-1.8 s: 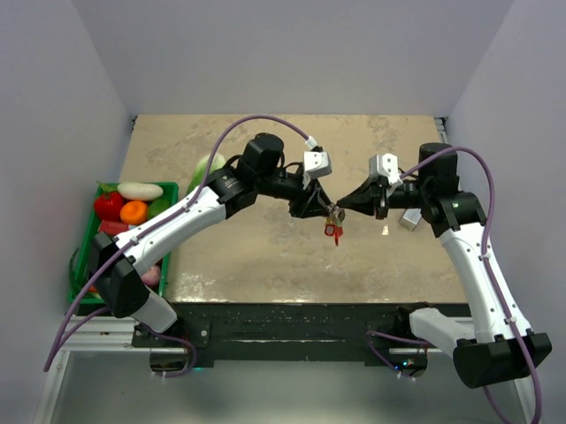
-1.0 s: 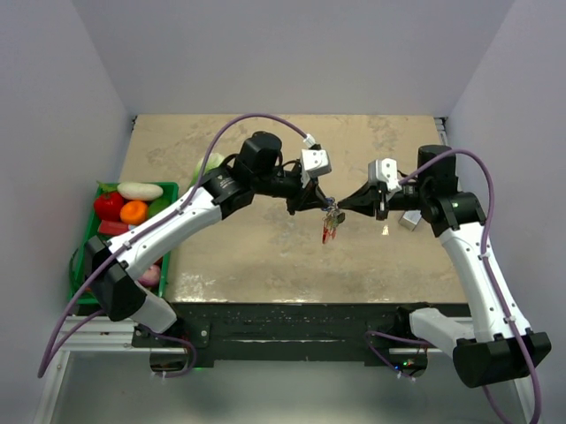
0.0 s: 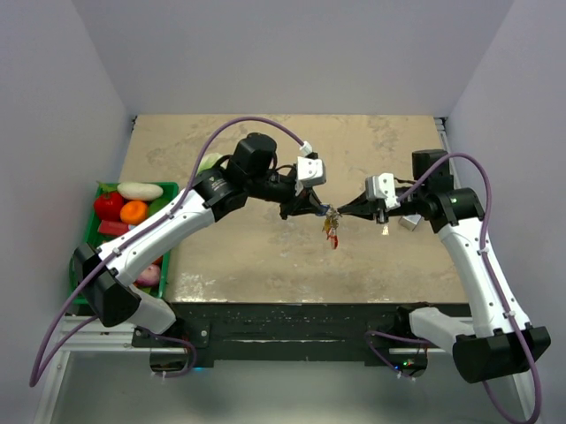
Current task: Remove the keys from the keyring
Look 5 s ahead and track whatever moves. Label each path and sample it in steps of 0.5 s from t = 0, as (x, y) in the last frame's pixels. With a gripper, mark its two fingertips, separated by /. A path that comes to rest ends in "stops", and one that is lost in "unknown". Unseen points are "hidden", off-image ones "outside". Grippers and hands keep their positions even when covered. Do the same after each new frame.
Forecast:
robot's right gripper: (338, 210)/(338, 210) (338, 210)/(338, 210) (336, 209)/(336, 209) (335, 213)/(335, 213) (334, 211)/(334, 211) (332, 210)/(332, 210) (332, 208)/(332, 208) (331, 204)/(331, 204) stops

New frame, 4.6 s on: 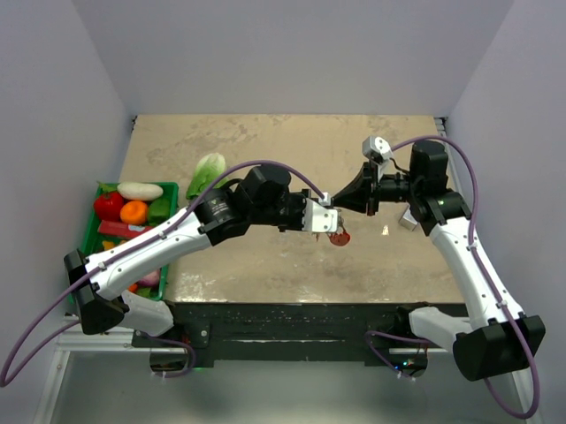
keyring with keys and red tags: (334, 225) (334, 225) (334, 224) (333, 223) (332, 224) (331, 223) (330, 222) (330, 217) (332, 213) stops
robot's left gripper: (317, 215)/(317, 216) (315, 211)/(315, 212) (315, 211)/(315, 212) (311, 200)/(311, 201) (314, 202)/(314, 203) (314, 204)/(314, 205) (315, 201)/(315, 202) (316, 201)/(316, 202) (316, 200)/(316, 202) (320, 197)/(320, 213) (304, 143)/(313, 175)
robot's right gripper: (331, 199)/(331, 199) (332, 201)/(332, 201) (334, 202)/(334, 202) (333, 201)/(333, 201) (333, 201)/(333, 201) (333, 197)/(333, 197) (333, 198)/(333, 198) (332, 191)/(332, 191) (333, 188)/(333, 188) stops

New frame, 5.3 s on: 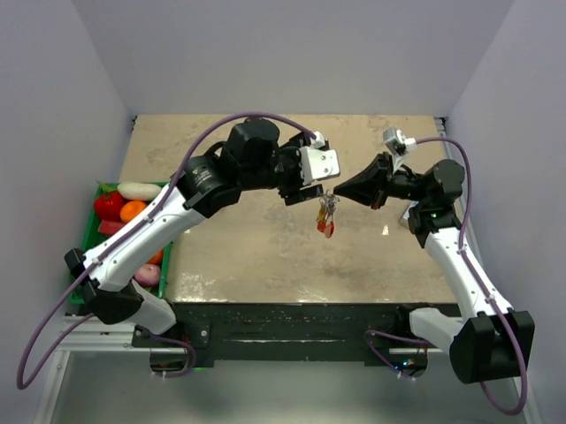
robot's left gripper: (314, 157)/(320, 187) (324, 177)/(325, 191) (333, 188)/(333, 195) (330, 178)/(330, 185) (331, 185)/(330, 192) (329, 186)/(329, 196) (330, 187)/(330, 191) (330, 188)/(330, 195) (333, 190)/(333, 190) (319, 177)/(319, 177) (318, 195)/(318, 195)
robot's right gripper: (334, 188)/(334, 188) (336, 185)/(336, 185) (336, 185)/(336, 185) (336, 185)/(336, 185) (336, 185)/(336, 185) (336, 184)/(336, 184) (336, 183)/(336, 183) (336, 183)/(336, 183) (336, 183)/(336, 183) (344, 182)/(347, 158) (343, 188)/(346, 175)

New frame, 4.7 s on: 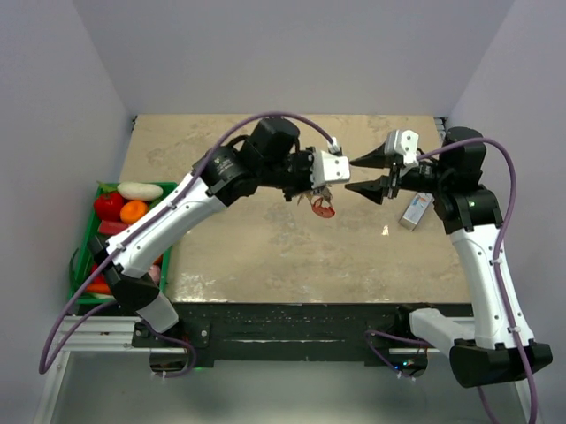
keyring with keys and red tags: (318, 200) (317, 218) (321, 227) (325, 235) (329, 234) (328, 230) (330, 233) (331, 234) (328, 231) (325, 235) (325, 228)
robot's left gripper: (319, 184)/(319, 184) (310, 205)/(310, 205) (311, 208)/(311, 208) (326, 218)/(326, 218) (330, 217)/(330, 217) (329, 214)/(329, 214) (330, 213)/(330, 213) (330, 213)/(330, 213) (328, 212)/(328, 212) stops
robot's right gripper: (346, 184)/(350, 162) (337, 201)/(338, 191) (337, 199)/(336, 191) (344, 211)/(343, 202) (367, 205)/(375, 183) (357, 186)/(362, 170) (336, 198)/(339, 183) (332, 203)/(335, 189) (334, 207)/(336, 193) stops

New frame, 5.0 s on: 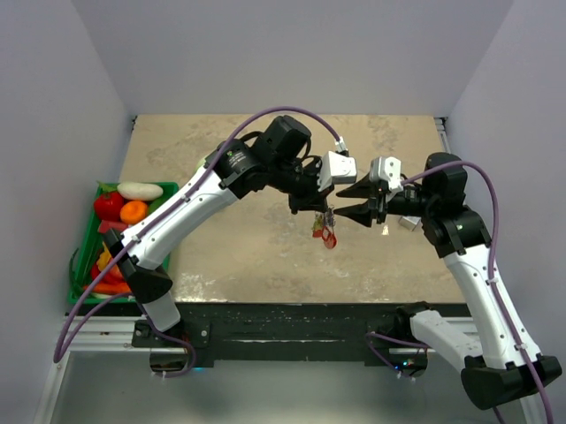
robot's left gripper: (326, 209)/(326, 209) (326, 209)/(326, 209) (327, 209)/(327, 209) (327, 209)/(327, 209) (325, 209)/(325, 209) (326, 210)/(326, 210) (326, 209)/(326, 209) (325, 210)/(325, 210) (325, 209)/(325, 211) (326, 197)/(327, 210) (318, 182)/(320, 201)
robot's right gripper: (334, 209)/(336, 194) (332, 205)/(334, 190) (332, 203)/(334, 188) (331, 204)/(332, 194) (327, 209)/(328, 202) (327, 208)/(328, 201) (327, 206)/(327, 202) (327, 208)/(327, 202) (327, 208)/(327, 208) (329, 206)/(329, 206) (331, 202)/(331, 202)

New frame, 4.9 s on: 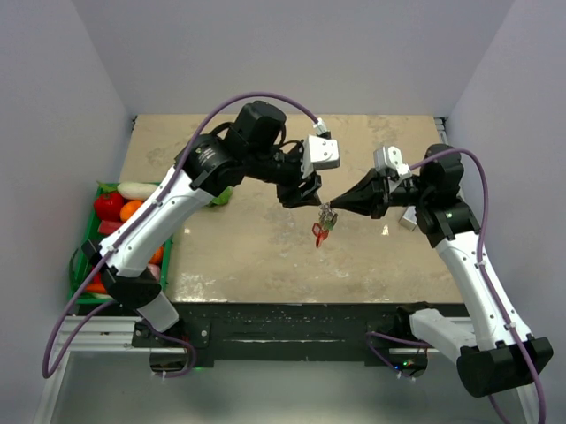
keyring with keys and red tags: (325, 223) (327, 224) (329, 224) (330, 224) (334, 224) (336, 221) (331, 220) (329, 221) stops
robot's left gripper: (319, 183)/(321, 202) (324, 190)/(325, 203) (326, 195)/(326, 205) (327, 199)/(327, 205) (328, 201)/(328, 202) (329, 203)/(329, 205) (329, 200)/(329, 205) (331, 199)/(331, 203) (330, 201)/(330, 201) stops
robot's right gripper: (330, 202)/(330, 202) (333, 201)/(333, 201) (333, 200)/(333, 200) (334, 200)/(334, 200) (334, 196)/(334, 196) (334, 193)/(334, 193) (334, 194)/(334, 194) (333, 196)/(333, 196) (334, 199)/(334, 197) (336, 204)/(336, 192) (334, 203)/(334, 198)

